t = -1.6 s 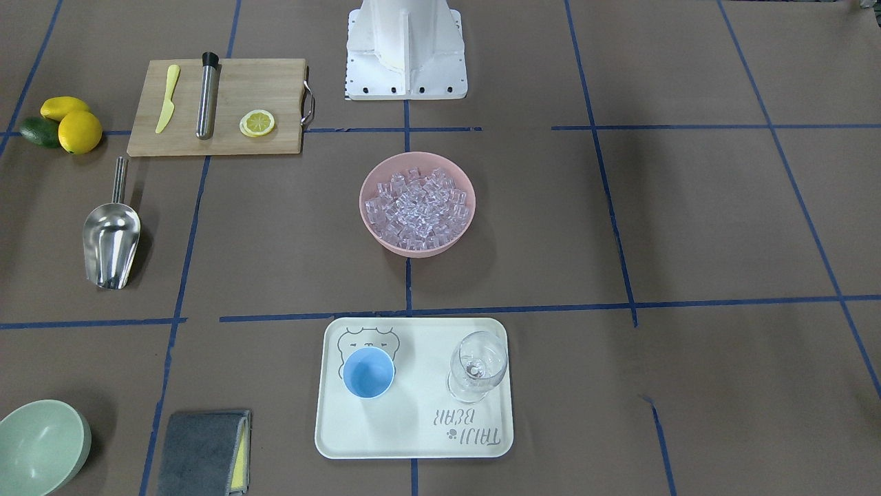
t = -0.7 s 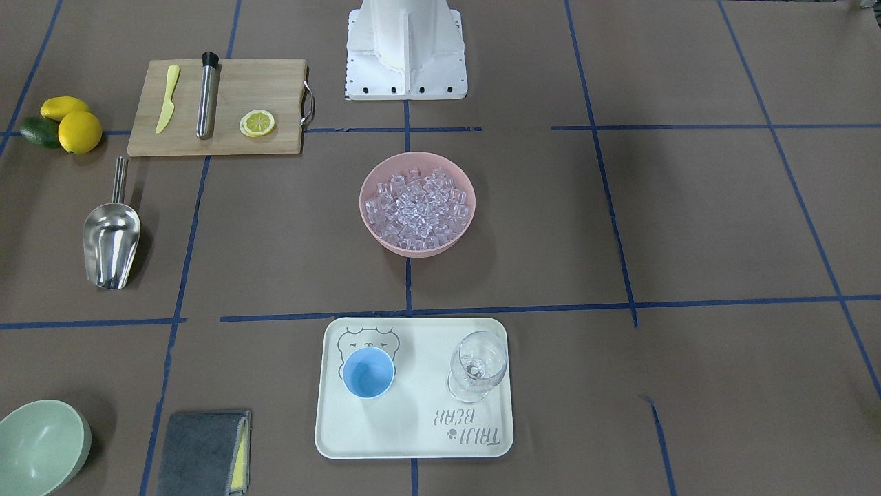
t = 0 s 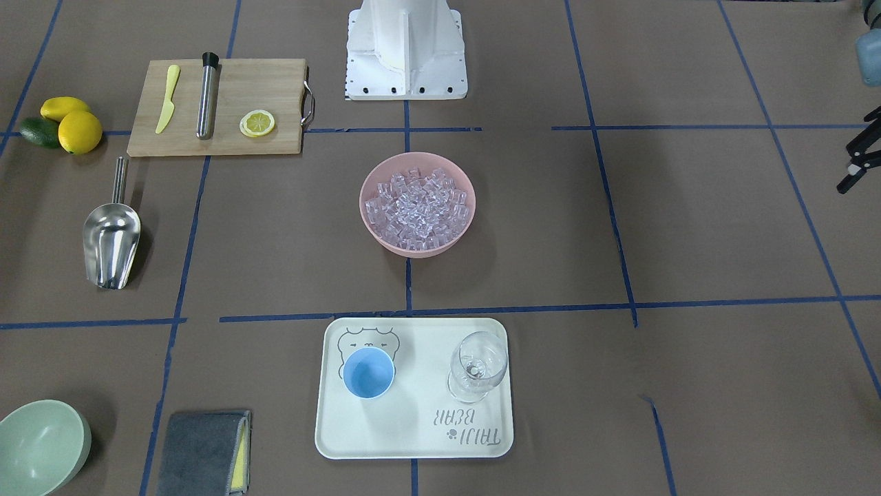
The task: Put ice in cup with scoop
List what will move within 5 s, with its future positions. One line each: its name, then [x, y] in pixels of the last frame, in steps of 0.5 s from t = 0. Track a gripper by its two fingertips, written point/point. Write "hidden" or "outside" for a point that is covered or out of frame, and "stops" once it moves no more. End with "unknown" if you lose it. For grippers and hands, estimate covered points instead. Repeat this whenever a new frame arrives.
metal scoop: [113, 231] [113, 231] [113, 231] [113, 231] [113, 231] [113, 231] [113, 231] [113, 231] [112, 231] [112, 231] [87, 236]
robot's left gripper: outside/[838, 193] [778, 242]/[730, 204] [735, 240]/[694, 199] [669, 234]/[639, 190] [641, 249]/[614, 205] [634, 258]/[606, 214] stops
robot's right gripper: outside outside outside [35, 174]/outside [112, 173]/[63, 172] [127, 180]/[79, 177] [139, 183]/[91, 181] [146, 184]/[101, 182] [143, 186]/[109, 184] [136, 187]/[126, 186] [128, 182]/[117, 182]

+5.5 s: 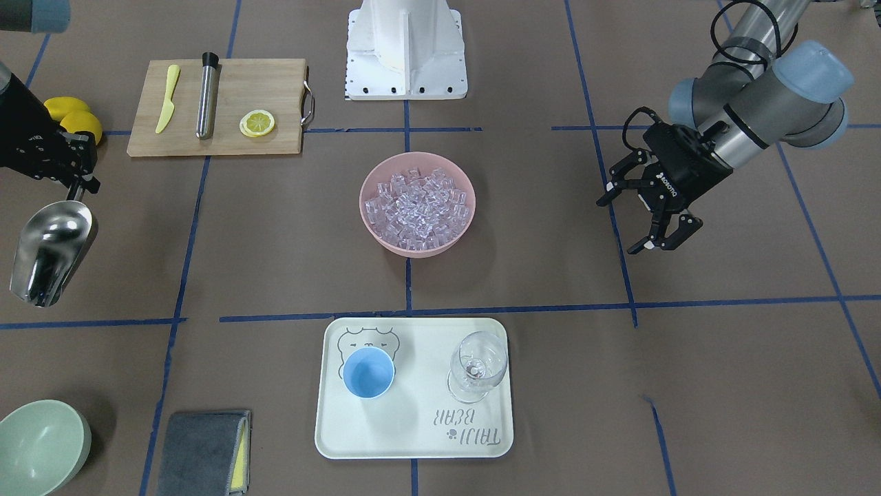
metal scoop: [56, 241] [70, 257] [128, 235] [188, 208] [217, 184] [244, 164] [263, 161] [283, 159] [307, 160] [334, 164] [335, 167]
robot's left gripper: [630, 251]/[601, 207] [625, 248]/[597, 204] [614, 246]/[585, 201] [581, 237]/[557, 192] [529, 223]/[516, 184] [503, 215]/[494, 174] [488, 229]/[475, 189] [481, 231]/[467, 192] stops
robot's right gripper: [97, 190]/[84, 192] [96, 209]/[80, 213] [118, 211]/[103, 219] [142, 170]/[131, 179] [166, 155]/[157, 165] [175, 134]/[169, 145] [201, 135]/[195, 146] [218, 135]/[213, 146] [253, 138]/[248, 149] [284, 138]/[281, 150] [281, 143]/[279, 154]

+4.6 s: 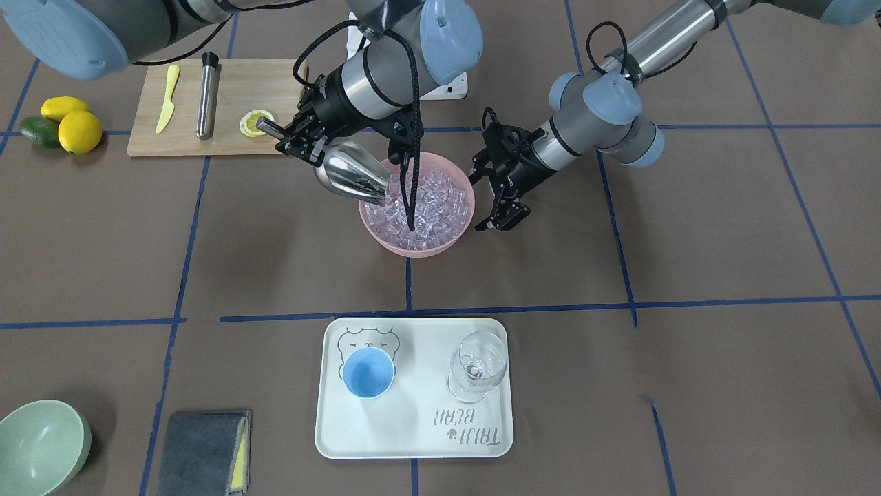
metal scoop: [337, 164] [335, 167] [335, 170] [341, 171] [348, 173] [350, 175] [353, 178] [362, 182] [372, 186] [381, 191] [390, 196]
robot's right gripper: [284, 138]/[282, 150] [281, 143]/[278, 155] [284, 144]/[282, 155] [291, 143]/[289, 155] [297, 145]/[295, 157] [301, 152]/[299, 163] [297, 157]/[295, 168] [304, 160]/[303, 171] [320, 167]/[318, 178] [330, 170]/[329, 181] [342, 184]/[341, 194]

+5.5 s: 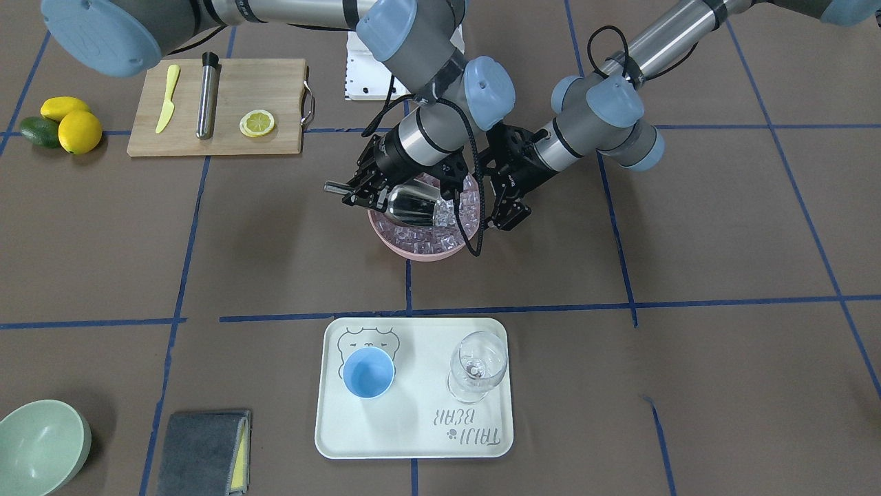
metal scoop: [399, 201] [393, 200] [388, 200] [385, 202] [372, 212] [334, 239] [296, 265] [280, 282] [292, 288] [301, 300] [303, 306]
portion of clear ice cubes: [440, 211] [434, 206] [424, 204] [407, 209] [383, 221] [342, 249] [302, 277] [285, 294] [296, 297] [302, 310] [304, 316]
robot's left gripper: [478, 227]/[466, 188] [478, 227]/[465, 188] [478, 227]/[466, 188] [478, 227]/[466, 188] [480, 228]/[468, 189] [514, 234]/[497, 195] [615, 251]/[582, 210] [758, 268]/[705, 228] [822, 262]/[764, 230] [823, 267]/[766, 238] [823, 269]/[767, 242]
robot's right gripper: [347, 191]/[347, 201] [335, 196]/[334, 206] [334, 199]/[332, 208] [335, 199]/[332, 209] [317, 201]/[313, 212] [255, 207]/[246, 218] [212, 219]/[201, 230] [222, 238]/[210, 248] [229, 228]/[218, 237] [247, 239]/[236, 248] [260, 250]/[248, 259]

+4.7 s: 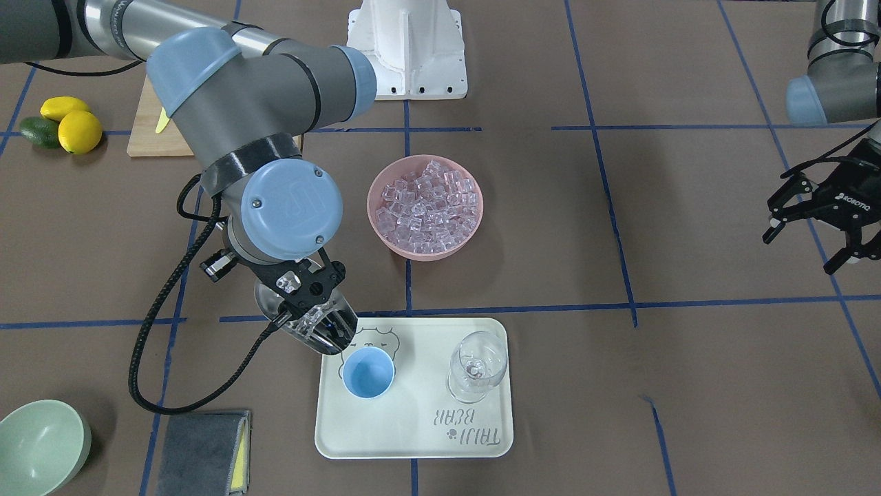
metal scoop: [304, 306] [302, 307] [300, 307] [293, 304] [285, 301] [278, 298] [216, 297] [135, 296] [6, 292] hidden hidden
portion of clear ice cubes: [304, 317] [304, 316] [303, 316] [324, 334] [345, 353] [366, 371] stops
robot's left gripper: [824, 269]/[767, 241] [823, 269]/[766, 241] [822, 268]/[766, 240] [823, 267]/[767, 240] [823, 267]/[767, 240] [824, 267]/[768, 239] [824, 268]/[767, 241] [828, 265]/[770, 238] [834, 256]/[774, 228] [839, 247]/[777, 220] [842, 246]/[781, 225]
robot's right gripper: [250, 242]/[238, 251] [264, 253]/[253, 262] [252, 251]/[241, 260] [231, 245]/[221, 256] [221, 247]/[210, 258] [217, 247]/[207, 258] [174, 238]/[162, 248] [102, 238]/[88, 247] outside outside outside

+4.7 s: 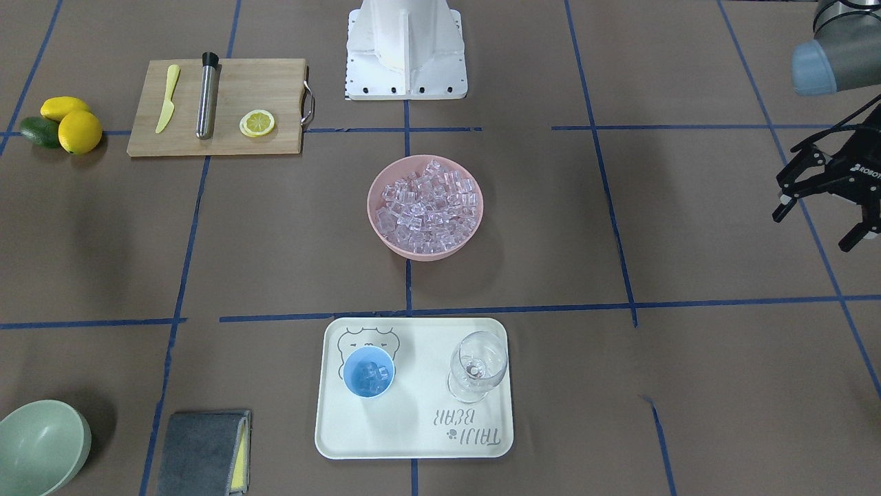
metal scoop: hidden hidden [12, 230] [24, 231] [40, 232] [56, 234] stops
robot's left gripper: [840, 247]/[778, 221] [843, 241]/[783, 223] [849, 234]/[788, 219] [850, 233]/[789, 218] [849, 232]/[789, 217] [849, 232]/[789, 217] [851, 231]/[790, 216] outside/[839, 208] outside outside outside
robot's right gripper: outside outside [25, 182]/[12, 182] [67, 177]/[55, 177] [84, 182]/[73, 182] [95, 180]/[61, 181] [46, 184]/outside outside outside outside outside

